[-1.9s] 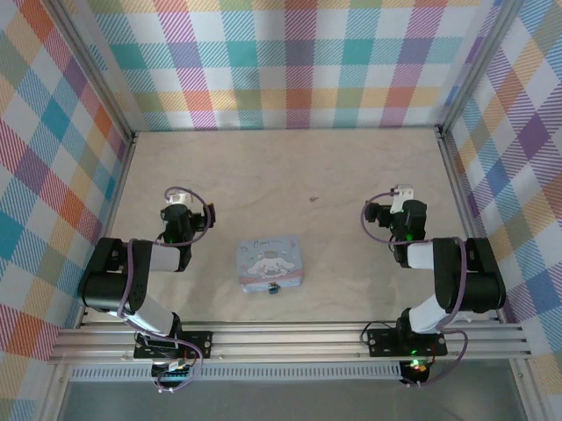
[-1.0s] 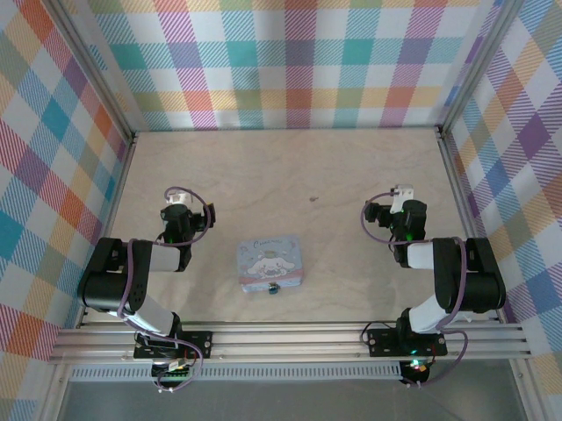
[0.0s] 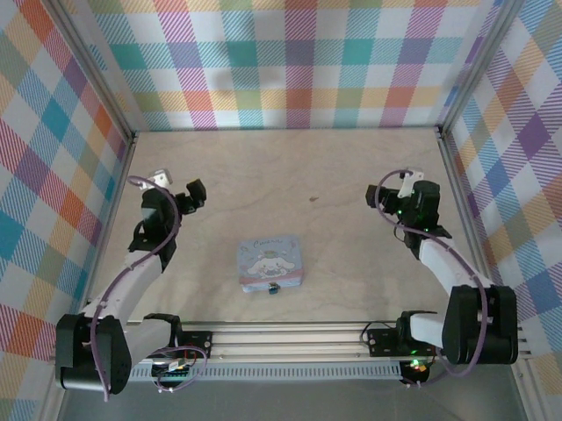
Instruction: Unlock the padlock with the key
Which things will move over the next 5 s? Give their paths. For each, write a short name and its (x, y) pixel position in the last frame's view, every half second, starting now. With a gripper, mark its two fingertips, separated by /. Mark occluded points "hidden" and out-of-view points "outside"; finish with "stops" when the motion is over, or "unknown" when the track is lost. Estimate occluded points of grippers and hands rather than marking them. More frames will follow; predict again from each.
light blue cartoon tin box: (270, 264) (270, 264) (270, 264) (270, 264) (269, 262) (267, 251) (267, 236) (268, 229) stops
small blue padlock: (273, 289) (273, 289) (273, 289) (272, 289) (271, 286) (267, 275) (263, 257) (262, 248) stops
robot's left gripper: (164, 192)/(194, 182) (204, 234)/(226, 219) (227, 271)/(251, 257) (236, 273)/(259, 258) (239, 271)/(261, 256) (239, 259)/(263, 244) (241, 230)/(265, 216) (241, 222)/(264, 208) (229, 208)/(254, 195) (234, 223)/(259, 214) (236, 227)/(259, 216)
robot's right gripper: (372, 187)/(401, 190) (315, 223)/(337, 226) (286, 262)/(308, 263) (278, 264)/(300, 267) (279, 263)/(299, 266) (277, 256)/(296, 259) (273, 244)/(293, 248) (274, 236)/(294, 240) (283, 236)/(307, 238) (303, 211)/(324, 211) (305, 198)/(320, 194)

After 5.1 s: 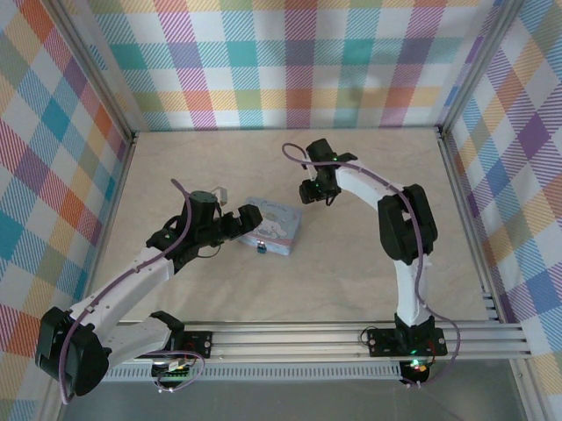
small metal key: hidden hidden hidden hidden hidden (305, 202) (300, 203) (291, 204) (283, 206) (281, 208) (283, 212)
robot's left gripper: (236, 228)/(259, 216) (237, 229)/(260, 217) (236, 229)/(260, 217) (236, 229)/(260, 217) (234, 231)/(259, 219) (244, 224)/(262, 206) (255, 211)/(262, 189) (267, 210)/(267, 186) (287, 215)/(283, 191) (293, 214)/(287, 193) (291, 214)/(287, 197)
robot's right gripper: (306, 198)/(320, 194) (310, 198)/(318, 195) (310, 197)/(316, 195) (311, 199)/(316, 197) (318, 204)/(318, 204) (315, 194)/(315, 193) (300, 189)/(301, 189) (299, 193)/(299, 193) (287, 196)/(288, 196) (282, 207)/(283, 207) (286, 213)/(286, 213)

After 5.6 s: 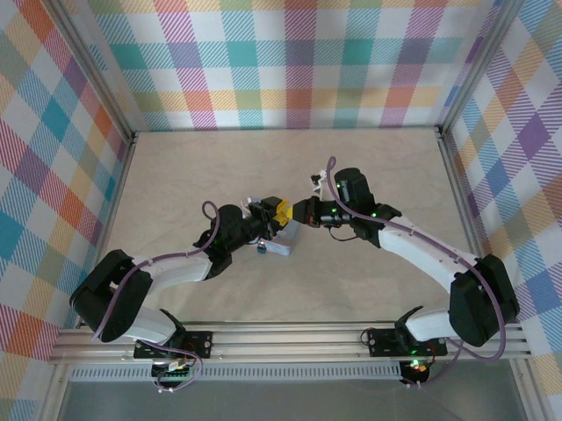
small metal key: (285, 217) hidden hidden hidden (288, 203) (290, 202) (291, 202) (290, 203) (290, 203) (288, 205) (286, 211)
robot's left gripper: (290, 209)/(288, 202) (289, 207)/(289, 207) (287, 203)/(287, 202) (279, 188)/(279, 188) (286, 192)/(286, 192) stops
robot's right gripper: (288, 214)/(288, 214) (289, 212)/(290, 212) (291, 210)/(296, 211) (307, 213)/(317, 214) (305, 218)/(317, 214) (300, 219)/(307, 216) (295, 214)/(296, 209) (284, 212)/(282, 209) stops

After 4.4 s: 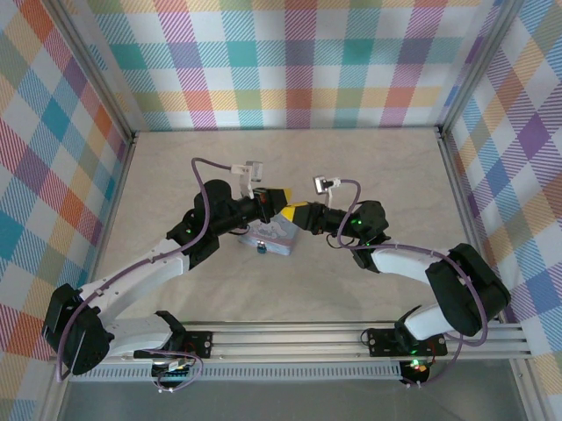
small metal key: (289, 203) (286, 210) (284, 217) (281, 222) (278, 220) (274, 219) stops
robot's left gripper: (290, 192)/(290, 192) (290, 191)/(290, 191) (267, 191)/(283, 193) (231, 228)/(254, 228) (239, 249)/(259, 250) (244, 249)/(263, 251) (250, 252)/(266, 254) (256, 248)/(268, 250) (259, 246)/(268, 248) stops
robot's right gripper: (283, 210)/(282, 210) (283, 209)/(283, 209) (287, 215)/(287, 215) (283, 221)/(283, 221) (277, 221)/(277, 221) stops

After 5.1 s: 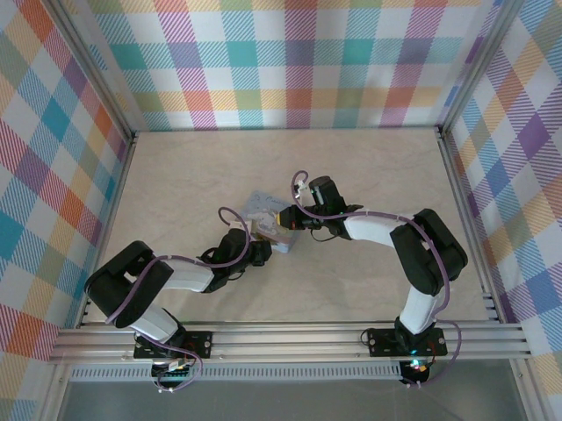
light blue cartoon tin box: (270, 223) (271, 222) (275, 219) (278, 218) stops
small metal key: (274, 218) (275, 218) (283, 221) (288, 234) (289, 251) (287, 247) (284, 243) stops
robot's left gripper: (261, 245)/(269, 245) (262, 244)/(268, 244) (267, 241)/(271, 241) (272, 238)/(276, 237) stops
robot's right gripper: (278, 221)/(278, 221) (278, 221)/(278, 221) (286, 224)/(286, 224) (299, 244)/(299, 244) (294, 255)/(294, 255) (291, 253)/(292, 253) (289, 248)/(289, 248) stops

